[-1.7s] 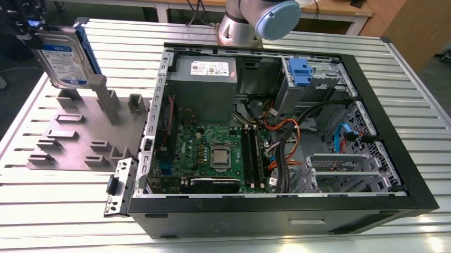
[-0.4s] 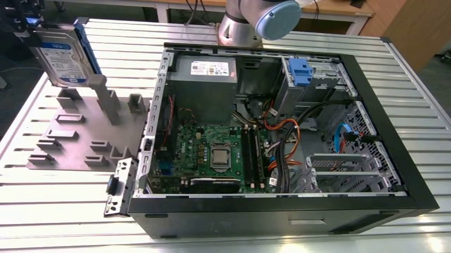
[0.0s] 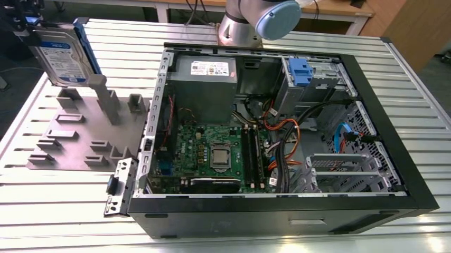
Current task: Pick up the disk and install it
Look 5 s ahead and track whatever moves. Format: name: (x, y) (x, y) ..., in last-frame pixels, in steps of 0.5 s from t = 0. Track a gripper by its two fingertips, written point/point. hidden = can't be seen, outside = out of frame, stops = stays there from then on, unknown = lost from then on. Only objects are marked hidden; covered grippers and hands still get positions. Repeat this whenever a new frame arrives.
hard disk in blue caddy: (65, 55) (64, 54) (64, 53) (63, 52) (63, 51) (62, 50) (62, 49) (61, 48) (60, 46) stops
gripper: (45, 39)/(39, 47) (45, 38)/(38, 46) (44, 37)/(37, 45) (44, 36)/(37, 44) (43, 35)/(36, 43) (42, 34)/(35, 42) (42, 33)/(34, 41) (41, 32)/(34, 39) (40, 30)/(33, 38) stops

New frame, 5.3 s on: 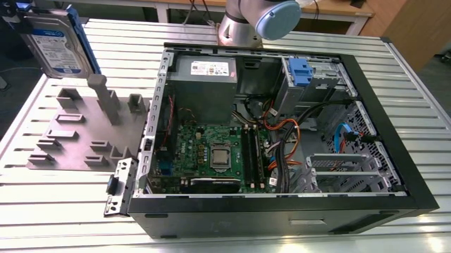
hard disk in blue caddy: (58, 44) (58, 43) (57, 42) (56, 41) (56, 40) (56, 39) (55, 38) (54, 37) (53, 35) (52, 33) (51, 31)
gripper: (38, 27)/(31, 35) (38, 26)/(30, 34) (37, 25)/(29, 32) (36, 24)/(29, 31) (36, 24)/(28, 31) (36, 23)/(28, 30) (35, 22)/(27, 29) (34, 20)/(26, 27) (33, 18)/(25, 25) (31, 15)/(23, 23) (30, 13)/(21, 20)

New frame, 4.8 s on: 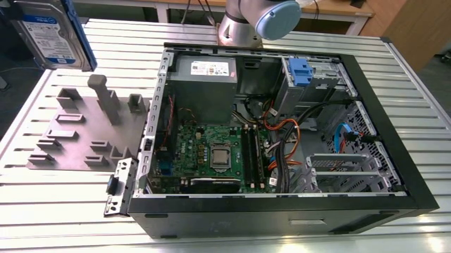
hard disk in blue caddy: (51, 32) (50, 30) (49, 28) (48, 26) (47, 25) (47, 24) (46, 23) (45, 20) (42, 16) (40, 11) (37, 5)
gripper: (30, 14)/(22, 21) (29, 11)/(20, 19) (28, 9)/(19, 17) (26, 7)/(18, 15) (26, 6)/(17, 13) (25, 6)/(17, 13) (25, 4)/(16, 12) (23, 2)/(14, 9) outside/(11, 4) outside outside

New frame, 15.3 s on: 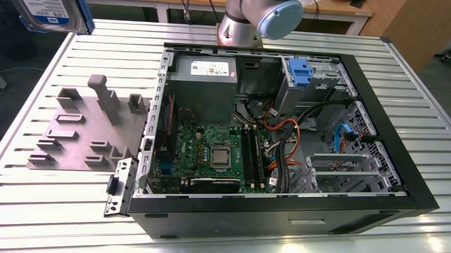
hard disk in blue caddy: (42, 0) (44, 0) (46, 0) (48, 0) (50, 0) (52, 0) (54, 0) (56, 0) (58, 0) (61, 0) (63, 0)

